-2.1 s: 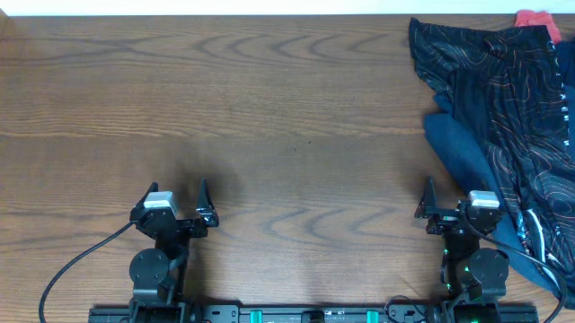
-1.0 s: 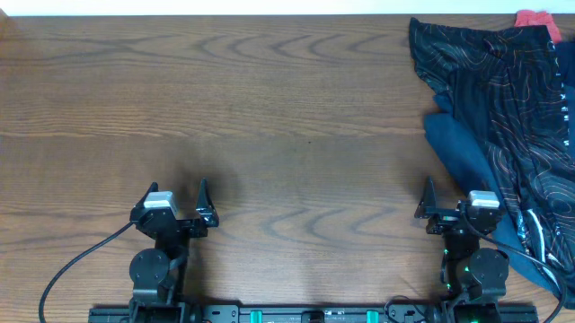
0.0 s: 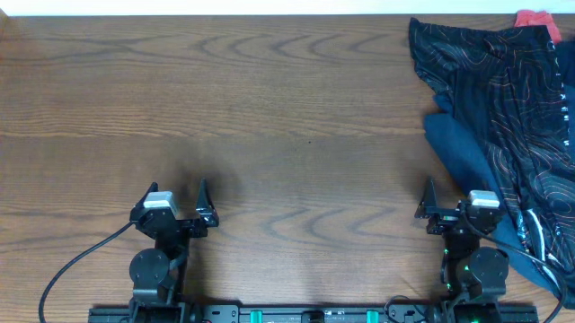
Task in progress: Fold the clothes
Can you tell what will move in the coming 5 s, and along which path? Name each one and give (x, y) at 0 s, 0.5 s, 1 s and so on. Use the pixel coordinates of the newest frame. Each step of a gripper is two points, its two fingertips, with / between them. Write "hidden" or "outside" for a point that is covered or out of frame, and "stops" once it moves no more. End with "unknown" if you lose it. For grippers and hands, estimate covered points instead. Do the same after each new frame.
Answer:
black patterned jersey: (514, 112) (514, 112) (514, 112) (513, 111) (511, 108) (508, 99) (448, 110) (388, 122) (335, 127) (309, 109) (284, 92)
robot's left gripper: (158, 184)/(204, 181) (155, 179)/(202, 172) (151, 161)/(200, 154) (151, 161)/(200, 154) (151, 162)/(200, 154) (151, 162)/(200, 154) (151, 162)/(200, 154) (157, 161)/(205, 155) (203, 171)/(239, 157) (232, 165)/(233, 164) (116, 80)/(154, 60)
robot's right gripper: (430, 178)/(481, 183) (448, 165)/(501, 174) (481, 132)/(534, 144) (519, 182)/(558, 199) (521, 199)/(526, 201) (528, 142)/(528, 142) (319, 107)/(319, 107) (262, 116)/(302, 92) (417, 99)/(471, 103) (433, 113)/(486, 119) (432, 116)/(486, 122)

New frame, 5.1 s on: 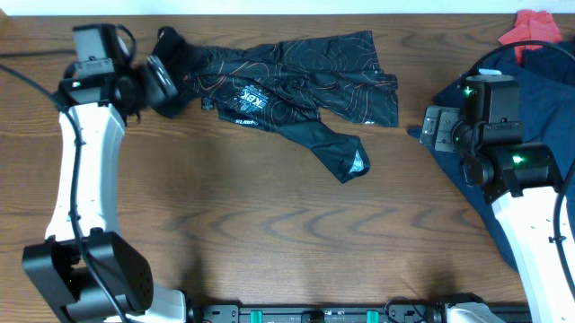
black patterned jersey: (279, 88) (276, 88) (272, 88) (265, 96) (250, 113) (239, 120) (239, 120) (239, 120) (252, 124) (273, 129) (283, 130)
robot's left gripper: (129, 105)/(169, 84) (227, 141)/(262, 128) (284, 130)/(312, 123) (260, 158)/(261, 158) (155, 180)/(156, 180) (156, 183)/(157, 182) (156, 183)/(157, 182) (156, 183)/(157, 182) (144, 195)/(171, 179) (158, 209)/(190, 190) (216, 215)/(248, 204)
robot's right gripper: (432, 117)/(486, 123) (432, 121)/(486, 127) (432, 122)/(486, 128) (437, 122)/(488, 128) (390, 129)/(428, 129) (329, 130)/(358, 128) (330, 131)/(355, 131) (343, 132)/(343, 132) (421, 125)/(421, 125) (454, 143)/(454, 143) (454, 141)/(454, 141)

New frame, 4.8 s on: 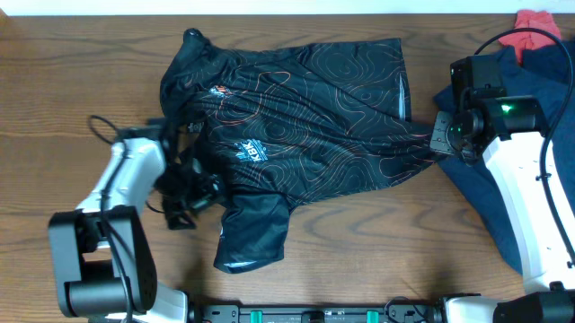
black patterned jersey: (286, 133) (278, 125) (271, 118) (264, 104) (256, 61) (249, 18) (273, 64) (288, 123) (285, 130) (282, 121) (282, 120)
robot's left gripper: (198, 225)/(231, 208) (230, 203)/(243, 199) (212, 186)/(213, 186) (135, 133)/(136, 132) (133, 58)/(134, 57) outside (150, 87)/(151, 87) (185, 210)/(186, 209) (164, 187)/(165, 186) (163, 142)/(171, 136) (161, 177)/(187, 157)
robot's right gripper: (454, 142)/(454, 142) (454, 142)/(454, 142) (450, 136)/(450, 136) (502, 102)/(502, 102) (452, 44)/(452, 44) outside (469, 74)/(469, 74) (449, 183)/(449, 183) (438, 148)/(438, 148) (424, 123)/(426, 123) (408, 138)/(435, 145)

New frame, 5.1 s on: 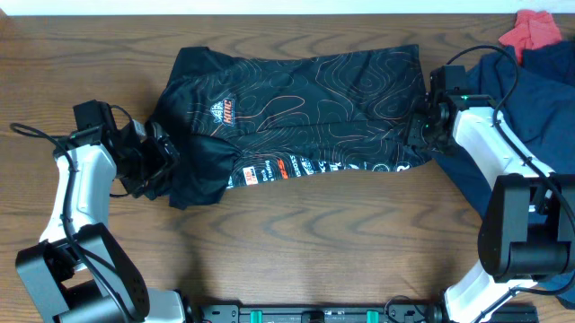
robot's left gripper: (158, 179)/(184, 159) (158, 187)/(182, 170) (156, 188)/(156, 188) (139, 185)/(161, 171) (199, 161)/(224, 157) (221, 177)/(233, 178) (216, 161)/(217, 161) (192, 144)/(222, 145) (183, 159)/(200, 154) (194, 149)/(196, 148) (171, 170)/(190, 162)
robot's right gripper: (409, 140)/(436, 147) (416, 153)/(438, 157) (428, 161)/(428, 161) (420, 165)/(435, 167) (419, 165)/(434, 167) (419, 165)/(434, 168) (419, 165)/(434, 168) (419, 166)/(434, 168) (419, 166)/(434, 169) (419, 167)/(434, 169) (416, 154)/(433, 157)

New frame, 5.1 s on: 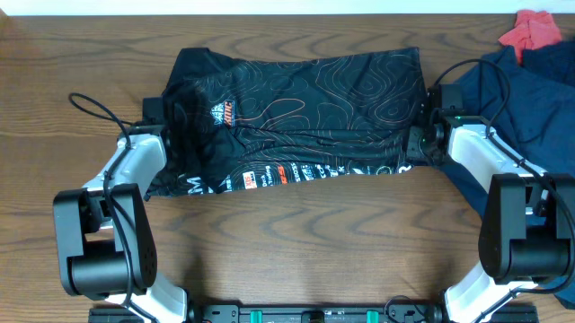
black patterned jersey: (285, 121) (285, 121) (276, 123) (268, 124) (266, 125) (266, 124) (266, 124) (266, 124) (266, 124) (266, 124) (268, 132)
red cloth: (532, 33) (532, 33) (532, 33) (532, 33) (532, 33) (532, 33) (532, 33) (530, 35) (523, 43) stops
robot's left gripper: (172, 175)/(191, 168) (171, 178)/(191, 170) (166, 180)/(186, 171) (140, 184)/(161, 172) stops
robot's right gripper: (413, 149)/(430, 152) (413, 129)/(436, 133) (400, 135)/(422, 139) (391, 128)/(412, 132) (389, 138)/(402, 140) (396, 123)/(396, 123) (414, 136)/(416, 137) (470, 169)/(472, 170) (522, 198)/(530, 205) (431, 113)/(449, 118) (378, 137)/(397, 137)

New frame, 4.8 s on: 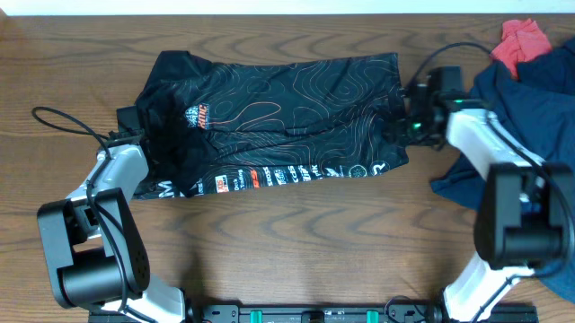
black patterned jersey: (266, 124) (270, 145) (272, 154) (272, 154) (272, 154) (272, 155) (272, 156) (273, 157) (273, 158) (274, 169) (274, 185)
robot's left gripper: (139, 185)/(162, 173) (142, 204)/(165, 192) (135, 201)/(170, 184) (134, 95)/(170, 81) (151, 85)/(181, 74) (182, 83)/(183, 83) (176, 94)/(178, 94) (177, 98)/(178, 98) (177, 99)/(178, 98) (171, 129)/(172, 128) (164, 173)/(165, 172)
robot's right gripper: (382, 134)/(402, 135) (394, 165)/(412, 166) (401, 157)/(427, 161) (407, 115)/(443, 121) (407, 116)/(442, 121) (408, 87)/(441, 91) (409, 78)/(438, 83) (395, 87)/(416, 90) (405, 87)/(405, 87) (419, 96)/(419, 96) (436, 139)/(436, 139)

